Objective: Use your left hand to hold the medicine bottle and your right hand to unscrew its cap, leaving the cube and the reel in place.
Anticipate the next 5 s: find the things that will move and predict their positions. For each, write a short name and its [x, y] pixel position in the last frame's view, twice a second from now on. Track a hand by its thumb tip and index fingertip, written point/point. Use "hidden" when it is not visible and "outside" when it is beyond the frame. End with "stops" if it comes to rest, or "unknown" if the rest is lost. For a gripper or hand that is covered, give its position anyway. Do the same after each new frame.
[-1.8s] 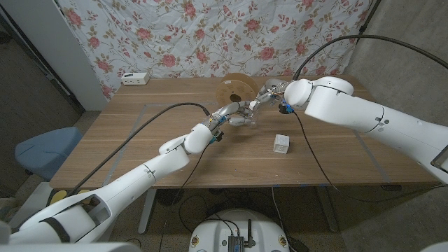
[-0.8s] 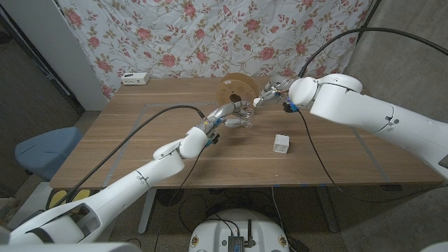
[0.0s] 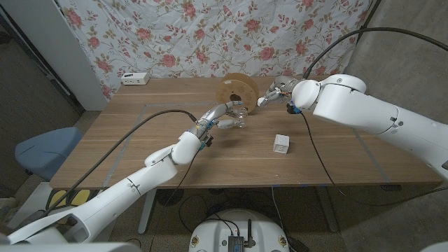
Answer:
clear medicine bottle: [242, 118] [239, 118] [236, 120] [231, 122] [227, 125] [224, 126] [225, 128] [226, 129] stops
white bottle cap: [261, 102] [262, 102] [263, 104] [264, 105] [265, 106] [264, 108] [262, 110] [260, 111] [260, 114] [259, 116] [258, 118]
left robot hand: [241, 123]/[242, 103] [237, 124]/[239, 102] [234, 125]/[234, 104] [230, 128]/[229, 107] [225, 130]/[225, 109] [224, 132]/[223, 112] [224, 133]/[223, 113] [225, 133]/[224, 114] stops
right robot hand: [260, 106]/[264, 99] [261, 106]/[265, 99] [262, 108]/[266, 100] [263, 109]/[267, 102] [264, 110]/[267, 104] [262, 112]/[266, 105] [259, 113]/[264, 107] [257, 115]/[263, 109] [257, 117]/[262, 111] [257, 119]/[261, 113] [256, 122]/[260, 115]

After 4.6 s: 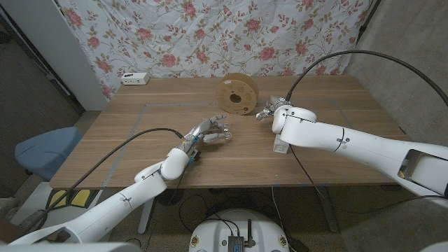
white bottle cap: [259, 116] [258, 119] [258, 121] [258, 122] [259, 123] [260, 125] [260, 126] stops
left robot hand: [227, 135]/[226, 116] [227, 135]/[226, 117] [227, 137]/[226, 118] [227, 138]/[225, 118] [226, 138]/[224, 118] [226, 135]/[222, 117] [225, 130]/[220, 115] [224, 126]/[218, 113] [222, 122]/[216, 110] [220, 120]/[215, 109] [218, 120]/[213, 108]
right robot hand: [257, 119]/[261, 113] [256, 122]/[261, 116] [257, 124]/[261, 118] [258, 126]/[260, 119] [258, 127]/[260, 121] [258, 128]/[260, 122] [258, 129]/[260, 123] [258, 130]/[260, 124] [258, 130]/[260, 124] [258, 132]/[259, 125] [255, 133]/[258, 126]

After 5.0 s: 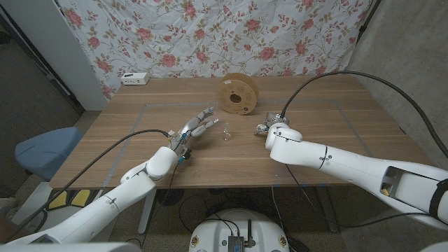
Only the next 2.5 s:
left robot hand: [218, 120]/[213, 108] [217, 117]/[211, 104] [215, 113]/[209, 101] [212, 109]/[206, 97] [209, 107]/[204, 96] [204, 104]/[199, 94]
right robot hand: [255, 133]/[258, 126] [253, 132]/[257, 127] [252, 126]/[258, 116] [251, 120]/[259, 106] [251, 114]/[260, 100] [253, 108]/[265, 94]

